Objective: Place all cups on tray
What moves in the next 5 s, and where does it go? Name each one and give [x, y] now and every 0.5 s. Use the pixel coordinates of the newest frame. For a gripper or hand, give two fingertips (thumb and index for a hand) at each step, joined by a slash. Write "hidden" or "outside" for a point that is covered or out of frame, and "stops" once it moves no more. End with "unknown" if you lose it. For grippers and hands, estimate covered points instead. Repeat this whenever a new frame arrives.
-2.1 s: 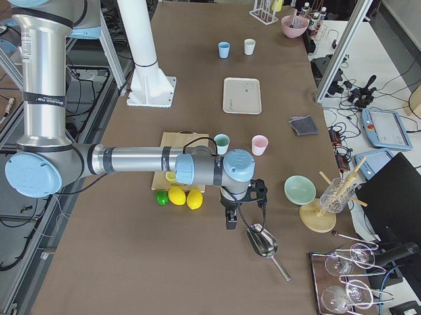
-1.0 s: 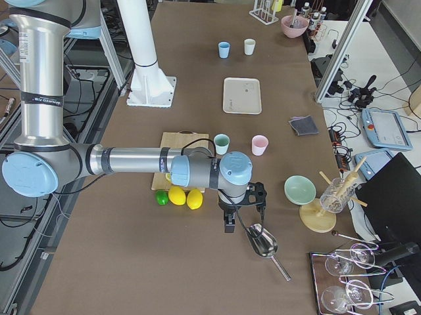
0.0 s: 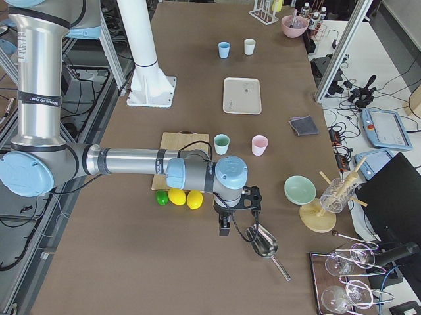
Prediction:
green cup: [222, 144] hidden hidden hidden hidden hidden [222, 144] [221, 143] [221, 143] [224, 135] [231, 117]
robot's left gripper: outside outside/[246, 1] outside/[247, 2] outside/[248, 3] outside/[249, 3] outside/[246, 3] outside/[247, 3] outside/[248, 3] outside/[248, 2] outside/[249, 3] [250, 6]/[250, 9]
robot's right gripper: [223, 206]/[223, 230] [225, 206]/[226, 230] [226, 203]/[227, 226] [237, 176]/[239, 199] [241, 141]/[244, 159] [231, 135]/[232, 152] [224, 138]/[224, 154] [221, 140]/[221, 155] [223, 141]/[222, 154] [226, 142]/[226, 143] [232, 123]/[232, 124]

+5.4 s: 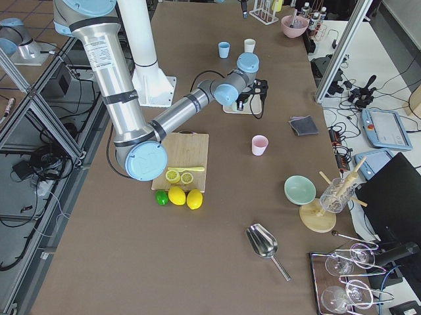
green cup: [236, 103] [239, 94] [242, 85] [241, 84] [239, 86] [237, 90] [236, 95] [236, 100] stops
robot's left gripper: [244, 17]/[244, 19] [232, 31]/[232, 34] [226, 41]/[224, 44] [224, 45]/[223, 47] [225, 47]/[225, 47] [232, 51]/[232, 52] [237, 53]/[237, 53] [239, 54]/[239, 54] [236, 61]/[236, 61] [234, 71]/[234, 71] [233, 74]/[233, 74]
robot's right gripper: [239, 106]/[239, 107] [241, 91]/[241, 92] [244, 86]/[244, 87] [245, 87]/[245, 88] [242, 90]/[242, 91] [238, 93]/[238, 94] [236, 99]/[236, 99] [236, 103]/[236, 105] [241, 89]/[240, 98] [255, 84]/[254, 98] [269, 100]/[270, 114]

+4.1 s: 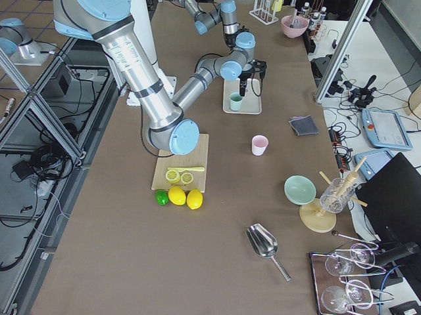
pink cup: [259, 145] [259, 145] [259, 145] [259, 145] [259, 145] [259, 144] [258, 140] [257, 124] [256, 102] [257, 94] [260, 92]
robot's left gripper: [235, 65]/[235, 65] [234, 72]/[234, 72] [233, 74]/[233, 75] [235, 68]/[237, 73] [239, 62]/[241, 67] [239, 60]/[241, 65] [243, 52]/[245, 58] [250, 40]/[250, 46] [250, 32]/[248, 39] stops
robot's right gripper: [244, 84]/[243, 96] [260, 88]/[260, 102] [271, 105]/[272, 119] [272, 122]/[273, 136] [265, 139]/[266, 153] [257, 145]/[258, 157] [257, 147]/[257, 149] [258, 123]/[258, 123] [256, 101]/[256, 102] [255, 97]/[255, 97] [259, 95]/[259, 96]

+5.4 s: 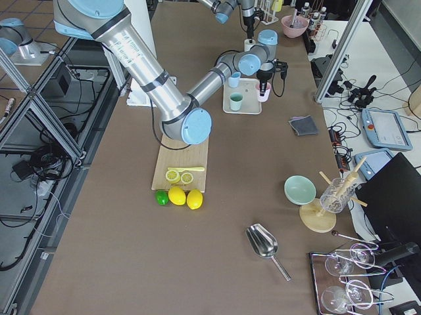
pink cup: [262, 92] [264, 93] [262, 95] [259, 97] [256, 100] stops
white cup: [249, 47] [248, 47] [252, 48] [257, 50] [263, 51] hidden hidden [250, 83] stops
hand on the left: outside outside outside outside [56, 250]/[53, 256] [59, 235]/[56, 242] [46, 219]/[41, 226] [16, 204]/[9, 211] outside outside [9, 200]/[3, 206]
hand on the right: outside outside outside outside [68, 201]/[72, 204] [69, 205]/[72, 207] [65, 203]/[64, 205] [57, 196]/[48, 197] [59, 199]/[48, 195] [48, 202]/[42, 199] [32, 205]/[33, 206]
robot's left gripper: [251, 37]/[250, 44] [247, 45]/[247, 48] [255, 44]/[255, 44] [262, 45]/[262, 45] [262, 49]/[262, 49] [258, 58]/[258, 58] [253, 70]/[253, 71] [249, 79]/[249, 80] [252, 74]/[252, 81] [259, 56]/[257, 63] [266, 25]/[263, 32]
robot's right gripper: [262, 95]/[262, 96] [265, 97]/[265, 97] [257, 97]/[257, 97] [253, 100]/[253, 101] [253, 100]/[253, 102] [261, 85]/[260, 95] [271, 82]/[271, 96] [275, 88]/[275, 102] [277, 90]/[278, 104] [279, 106]/[283, 121] [277, 135]/[283, 151]

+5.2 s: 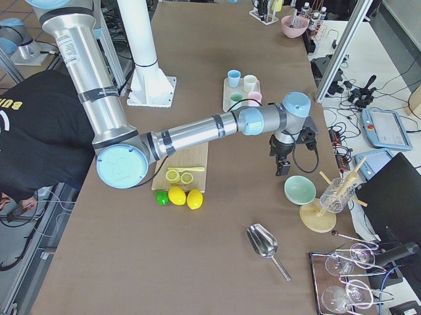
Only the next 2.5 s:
robot's left gripper: [265, 15]/[262, 21] outside/[254, 2] outside outside stops
robot's right gripper: [272, 156]/[278, 174] [259, 189]/[262, 211] [242, 204]/[242, 227] [234, 207]/[233, 230] stops

